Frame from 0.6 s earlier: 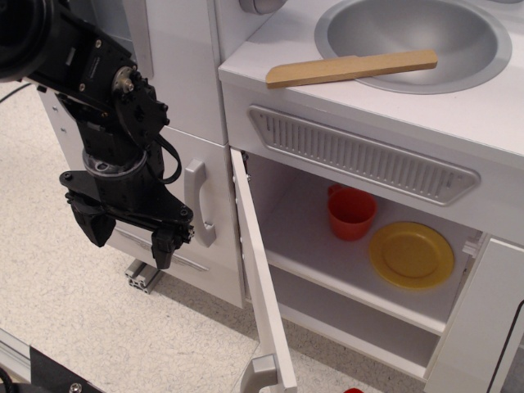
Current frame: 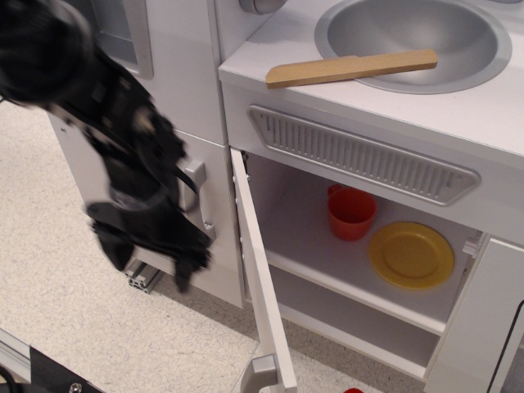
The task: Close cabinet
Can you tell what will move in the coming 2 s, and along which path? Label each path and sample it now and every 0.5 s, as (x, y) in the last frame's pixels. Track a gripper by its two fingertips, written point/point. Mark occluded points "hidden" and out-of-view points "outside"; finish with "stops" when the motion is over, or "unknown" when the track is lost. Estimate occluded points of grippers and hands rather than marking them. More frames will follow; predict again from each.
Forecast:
white cabinet door with gray handle: (261, 312) (270, 310) (304, 296) (334, 266) (346, 248)
black robot gripper: (120, 269)/(183, 291) (176, 301)/(235, 320) (232, 305)/(292, 325) (278, 290)/(337, 306) (294, 281)/(352, 296)

